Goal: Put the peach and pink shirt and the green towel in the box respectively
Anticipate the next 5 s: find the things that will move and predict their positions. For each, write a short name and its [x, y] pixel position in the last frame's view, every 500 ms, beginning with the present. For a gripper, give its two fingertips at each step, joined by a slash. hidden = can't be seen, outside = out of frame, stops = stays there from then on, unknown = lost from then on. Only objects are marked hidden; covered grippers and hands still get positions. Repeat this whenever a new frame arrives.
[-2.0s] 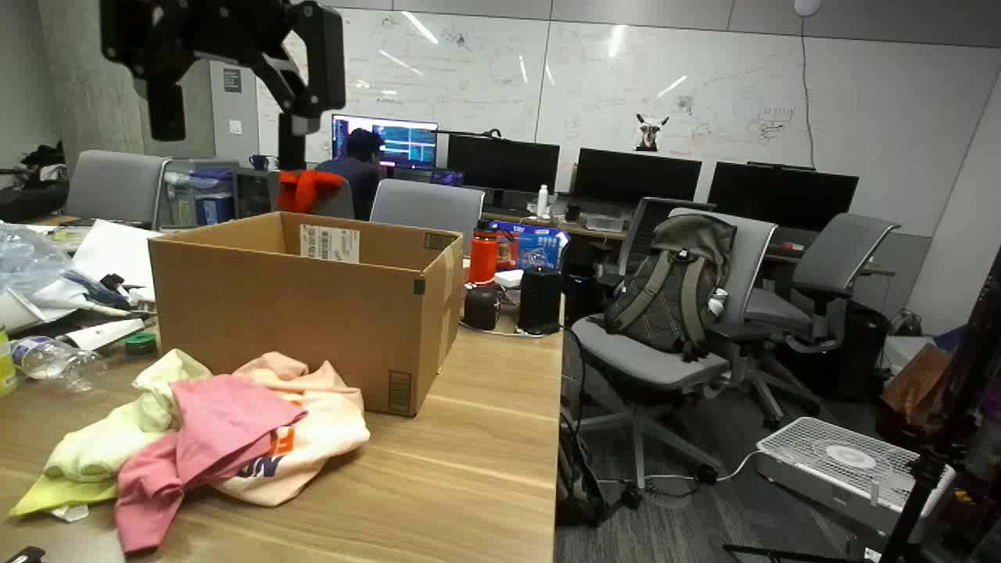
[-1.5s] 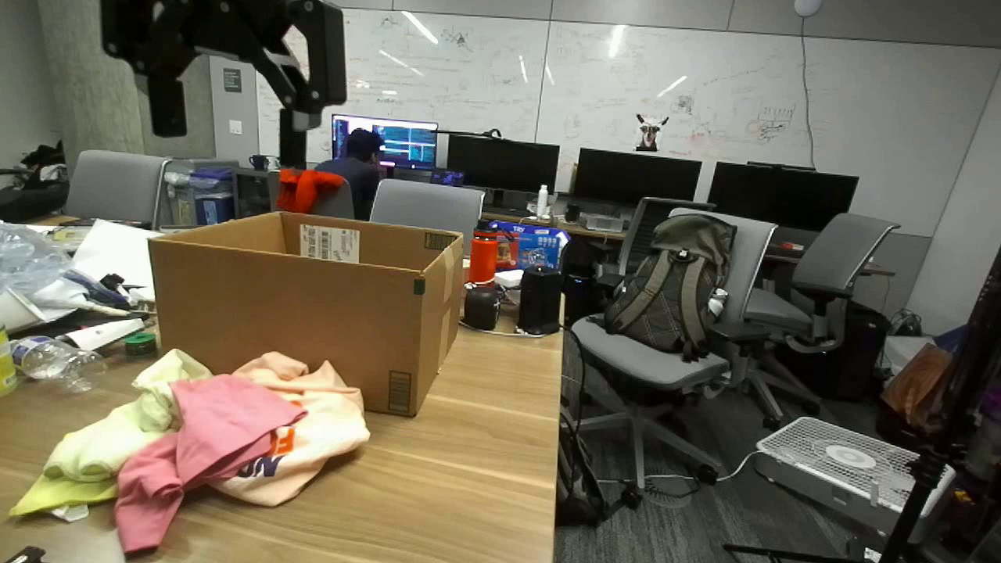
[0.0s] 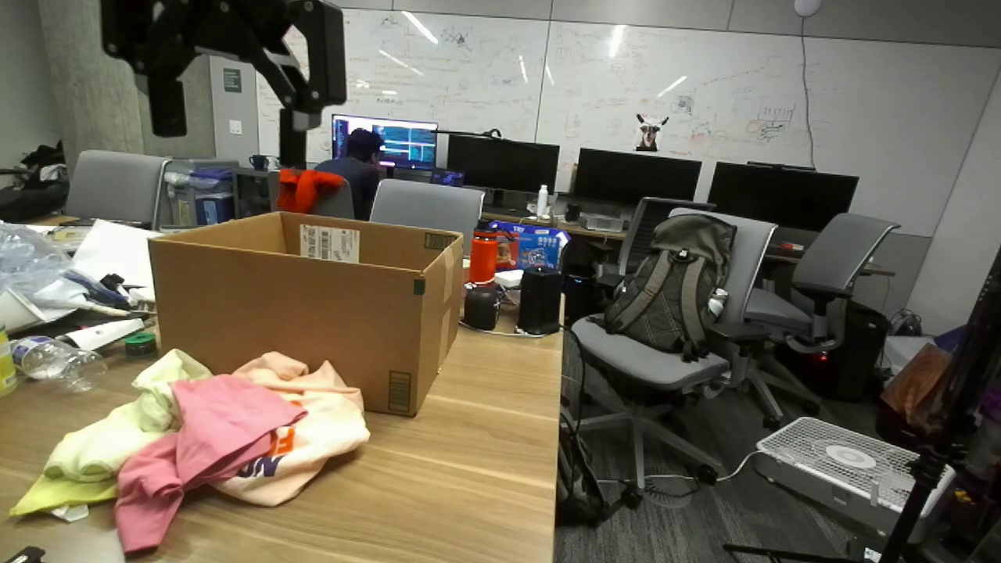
gripper: [291, 164]/[179, 140] [291, 165]/[179, 140] [290, 177]/[177, 152] [287, 189]/[173, 166] [265, 271]/[150, 258] [275, 310]/[176, 306] [282, 337]/[187, 333] [269, 380]/[174, 378] [259, 367]/[171, 366] [280, 371]/[203, 370] [292, 391]/[219, 390]

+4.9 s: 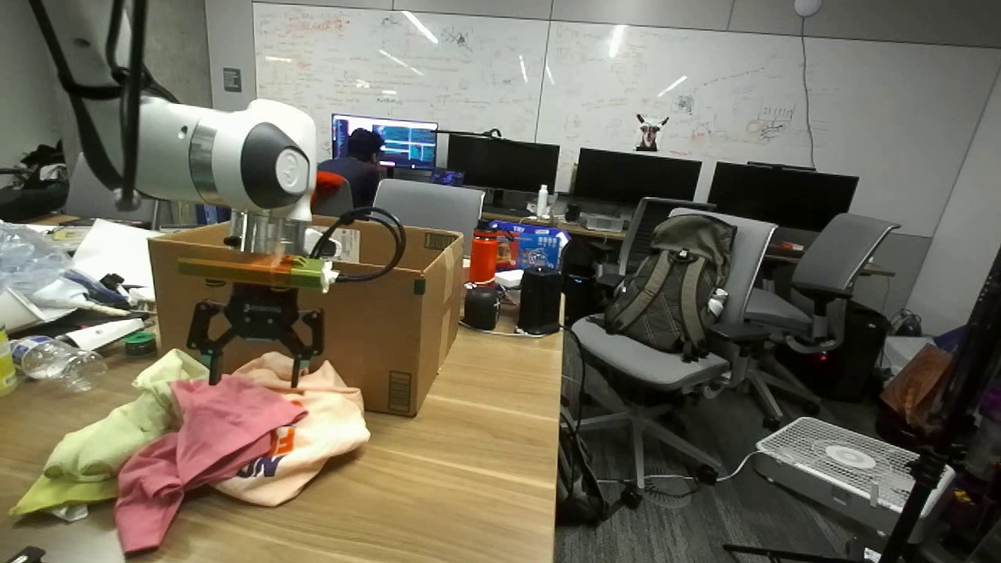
pink shirt: [200, 446] [200, 446] [200, 446] [200, 446] [200, 447] [199, 450] [194, 457] [192, 456] [191, 450] [196, 435] [216, 409]
gripper: [292, 386]/[219, 384] [285, 408]/[212, 406] [252, 417]/[176, 413] [241, 415]/[165, 410] [265, 429]/[194, 424] [271, 436]/[200, 432] [277, 459]/[205, 457] [257, 464]/[220, 463] [250, 436]/[244, 436] [269, 375]/[263, 375] [281, 325]/[275, 325]

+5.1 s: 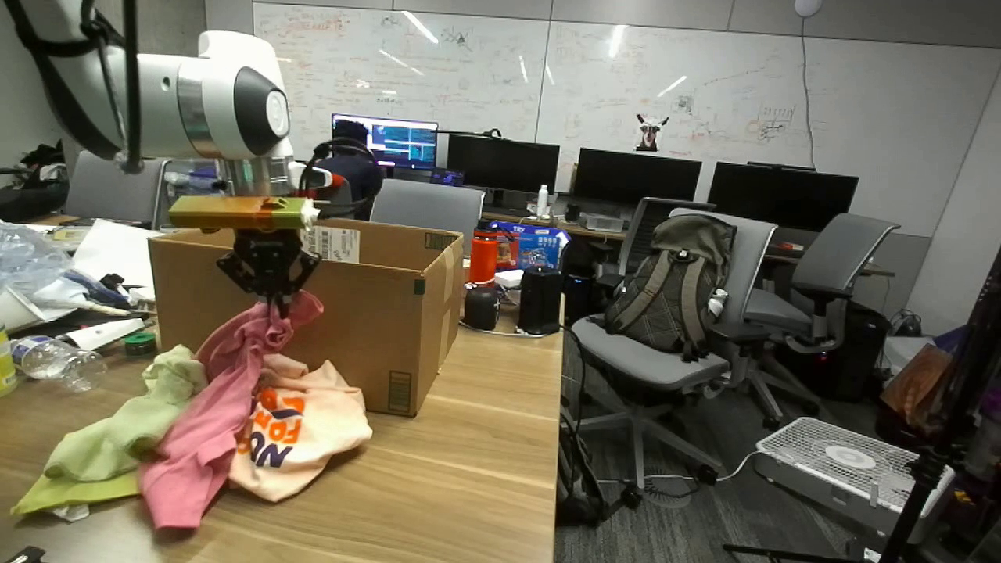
pink shirt: [219, 405] [250, 371] [255, 331] [259, 291] [281, 228] [300, 160] [319, 130] [340, 158] [365, 214] [382, 266] hidden
gripper: [282, 318]/[277, 318] [297, 259]/[292, 259] [298, 211]/[293, 211] [299, 176]/[294, 177] [315, 115]/[310, 116] [331, 40]/[326, 41] [340, 9]/[336, 10] [361, 53]/[357, 54] [385, 106]/[381, 108] [399, 102]/[369, 113] [397, 121]/[350, 136]

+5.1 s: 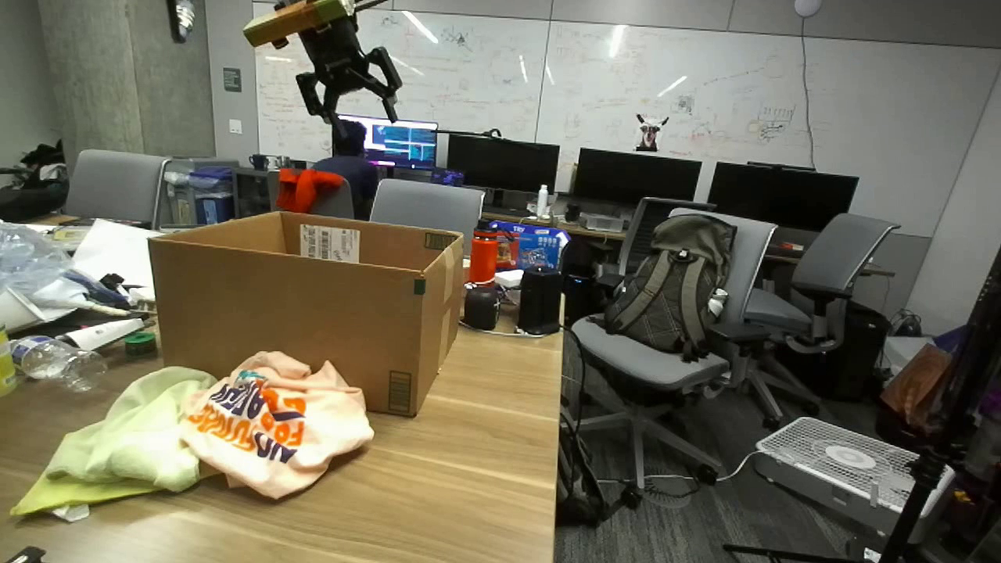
gripper: [394, 124]/[348, 138] [378, 128]/[327, 143] [358, 152]/[302, 167] [338, 194]/[277, 206] [325, 235]/[264, 239] [317, 264]/[256, 265] [299, 294]/[234, 293] [276, 331]/[207, 329] [271, 370]/[202, 367] [281, 370]/[215, 367] [288, 377]/[223, 374]

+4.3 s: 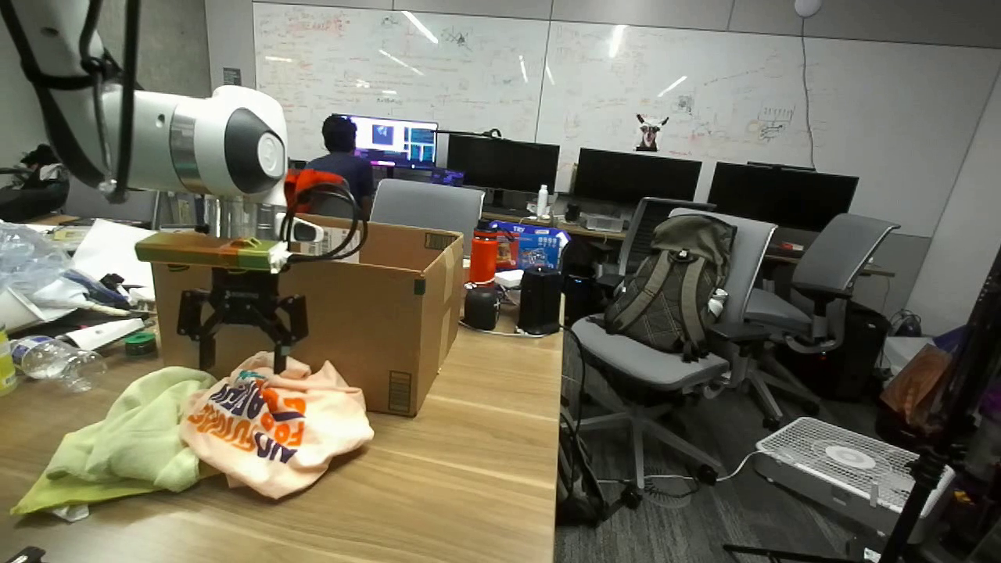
peach printed shirt: [278, 424] [278, 424] [278, 424] [278, 424] [278, 424] [278, 426] [278, 427] [277, 428] [277, 424] [277, 416] [281, 396]
gripper: [278, 372]/[211, 369] [287, 371]/[222, 367] [287, 392]/[222, 389] [289, 400]/[225, 397] [291, 414]/[227, 411] [298, 420]/[235, 417] [308, 438]/[245, 434] [300, 441]/[257, 439] [284, 431]/[279, 431] [291, 392]/[288, 392] [294, 350]/[291, 350]

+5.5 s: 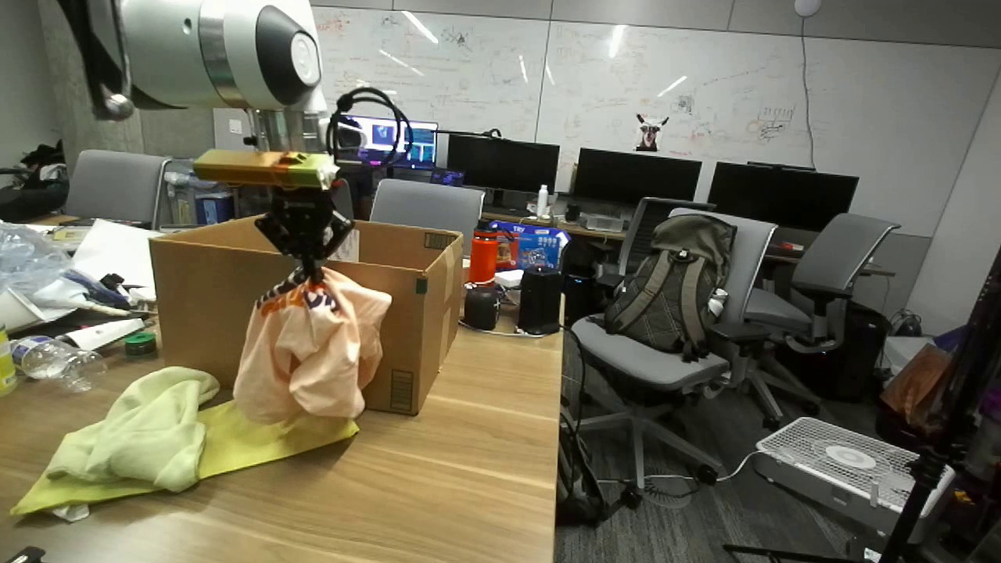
peach printed shirt: [311, 347] [332, 286] [349, 224] [341, 175] [350, 192] [361, 213] [354, 214] [346, 209] [345, 200] [350, 187] hidden
gripper: [316, 282]/[314, 282] [342, 219]/[340, 219] [355, 155]/[353, 155] [349, 105]/[346, 105] [354, 126]/[352, 126] [367, 161]/[365, 161] [353, 160]/[351, 161] [347, 149]/[345, 150] [356, 153]/[354, 154] [356, 129]/[354, 129] [371, 128]/[350, 133]

